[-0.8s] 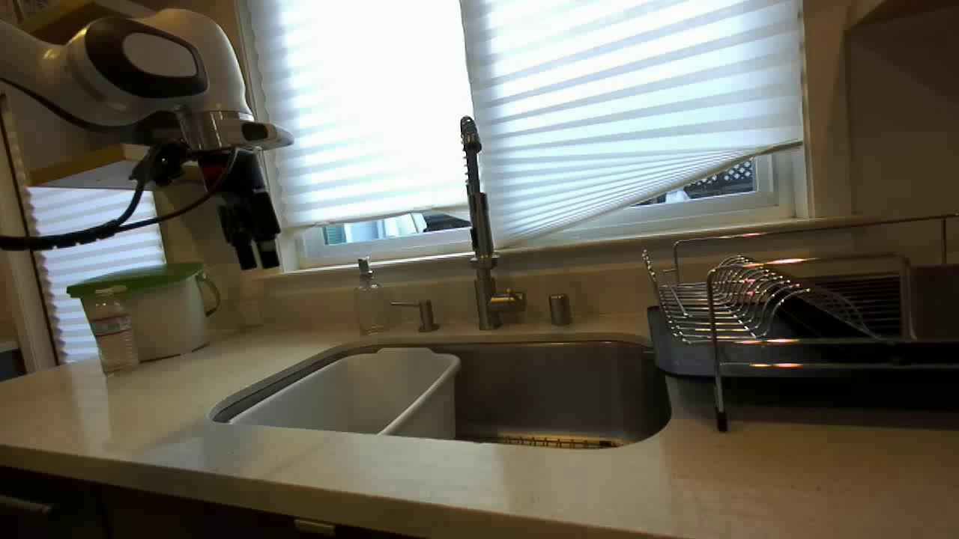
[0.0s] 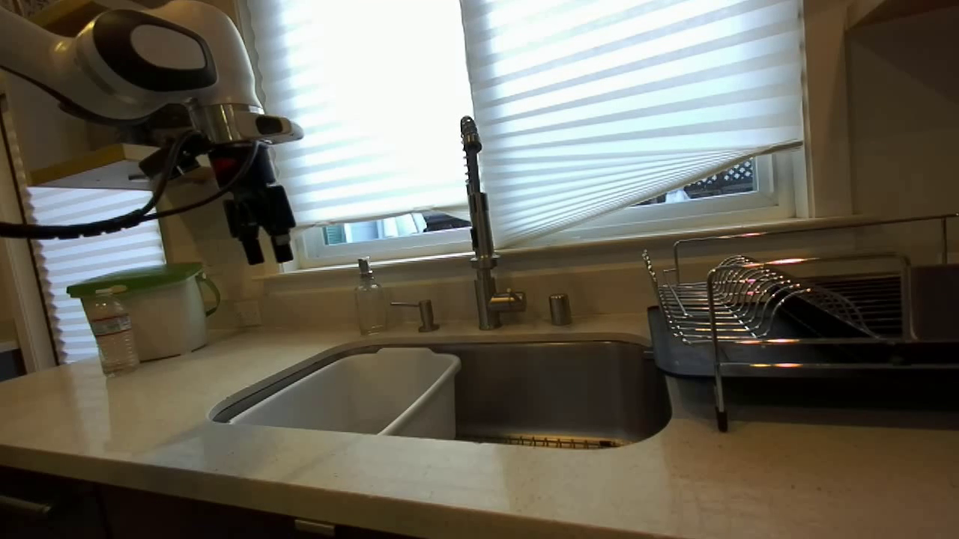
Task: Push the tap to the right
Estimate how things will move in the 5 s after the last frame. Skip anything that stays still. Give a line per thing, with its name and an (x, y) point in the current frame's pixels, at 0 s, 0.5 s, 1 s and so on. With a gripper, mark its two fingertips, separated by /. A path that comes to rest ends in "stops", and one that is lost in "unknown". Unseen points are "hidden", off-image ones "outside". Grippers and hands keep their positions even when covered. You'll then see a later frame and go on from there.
metal spring-neck tap: (482, 225) (482, 225) (482, 225) (482, 225) (482, 225) (482, 225) (482, 225) (484, 224) (491, 223) (498, 222) (504, 222)
gripper: (286, 262)/(258, 265) (369, 229)/(322, 235) (427, 207)/(378, 213) (436, 205)/(387, 211) (446, 201)/(397, 207) (481, 198)/(433, 206) (502, 203)/(454, 210) (523, 201)/(474, 208) (537, 201)/(489, 209) (558, 197)/(511, 209) (567, 194)/(521, 208)

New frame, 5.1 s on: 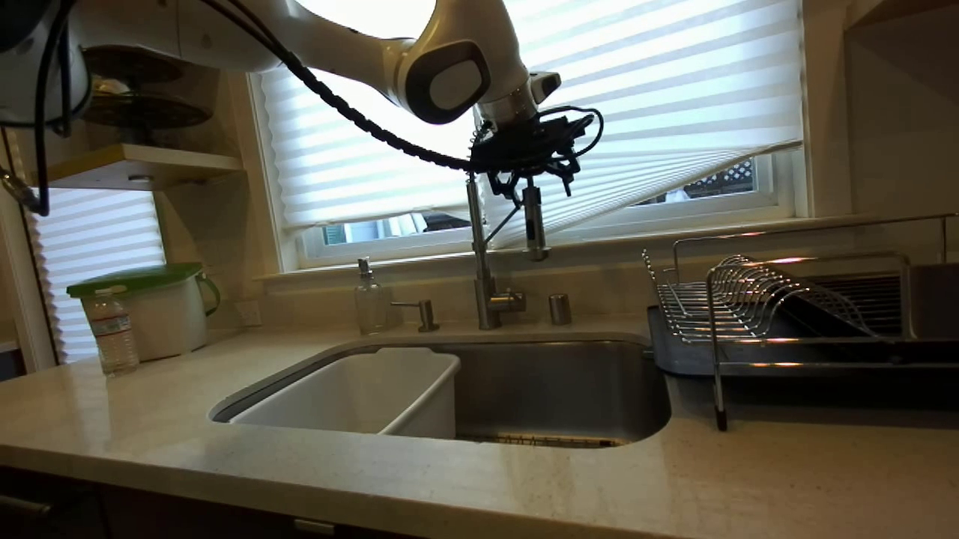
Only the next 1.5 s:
gripper: (567, 196)/(521, 209) (562, 212)/(511, 221) (510, 221)/(456, 221) (469, 212)/(420, 213)

